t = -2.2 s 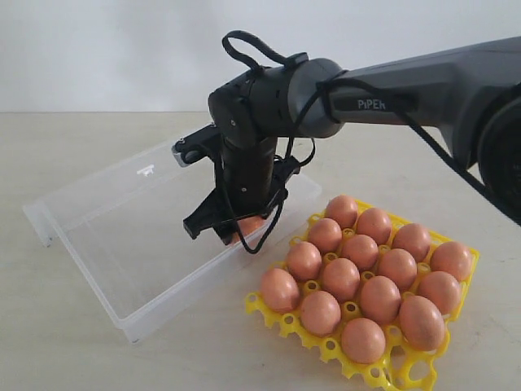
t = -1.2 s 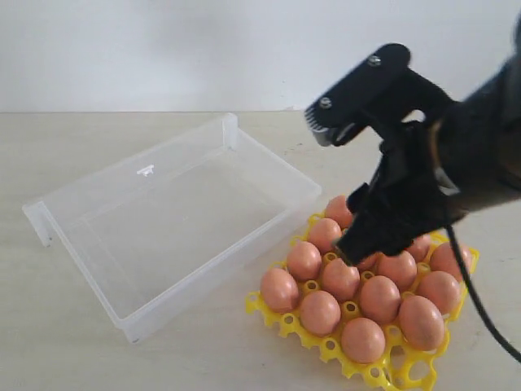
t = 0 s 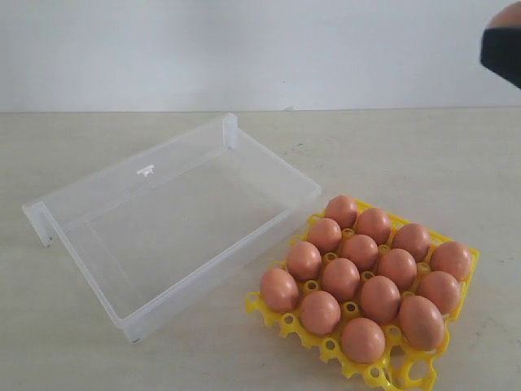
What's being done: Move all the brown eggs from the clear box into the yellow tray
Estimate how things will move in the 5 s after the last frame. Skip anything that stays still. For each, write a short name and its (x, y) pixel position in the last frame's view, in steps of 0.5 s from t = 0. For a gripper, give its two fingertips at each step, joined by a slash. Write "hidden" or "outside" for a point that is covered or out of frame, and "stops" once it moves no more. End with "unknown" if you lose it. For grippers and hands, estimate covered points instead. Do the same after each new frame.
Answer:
brown egg: (514, 31) hidden (500, 381) (374, 324) (367, 322) (389, 334) (409, 304) (449, 270) (418, 231) (403, 220) (410, 253)
robot's right gripper: (490, 39)/outside outside outside/(512, 340) (311, 301)/(357, 273) (357, 354)/(403, 345) (364, 350)/(405, 316) (406, 380)/(412, 315) (431, 270)/(482, 241) (368, 287)/(416, 267) (512, 69)/outside (479, 145)/outside

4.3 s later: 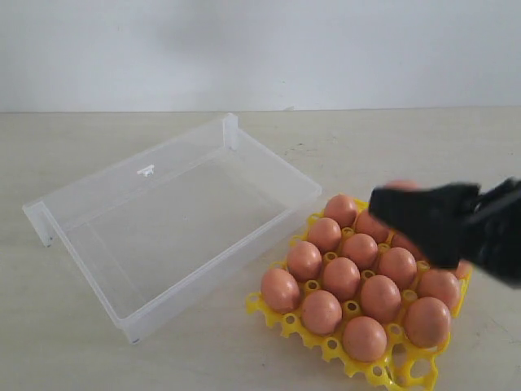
brown egg: (400, 207) (407, 240) (414, 273) (412, 298) (409, 330) (412, 358) (407, 321) (409, 254) (389, 275) (383, 341) (415, 364)
robot's right gripper: (382, 191)/(428, 193) outside (428, 248)/(463, 177) (392, 311)/(426, 274) (399, 292)/(433, 310) (392, 350)/(431, 364) (377, 367)/(415, 361) (437, 213)/(483, 179) (346, 337)/(370, 285) (383, 334)/(412, 367) (399, 344)/(433, 371)

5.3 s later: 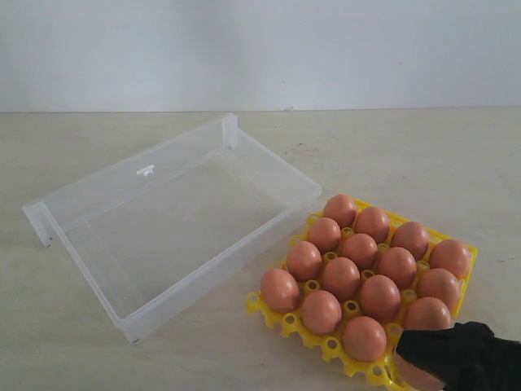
brown egg: (420, 366) (426, 361) (429, 358) (427, 357) (423, 354) (423, 354) (418, 358) (413, 362) stops
robot's right gripper: (405, 345)/(440, 372) (408, 333)/(441, 364) (415, 335)/(449, 366) (412, 336)/(446, 364) (409, 331)/(442, 362) (410, 329)/(442, 362) (414, 327)/(454, 370) (415, 330)/(443, 365) outside outside (493, 356)/(493, 356)

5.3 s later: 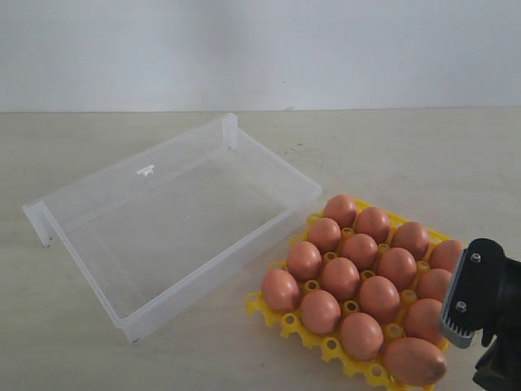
robot's right gripper: (482, 374)/(482, 374) (470, 363)/(470, 363) (466, 360)/(466, 360) (467, 365)/(467, 365) (454, 370)/(454, 370) (451, 367)/(451, 367) (442, 356)/(442, 356) outside outside outside outside

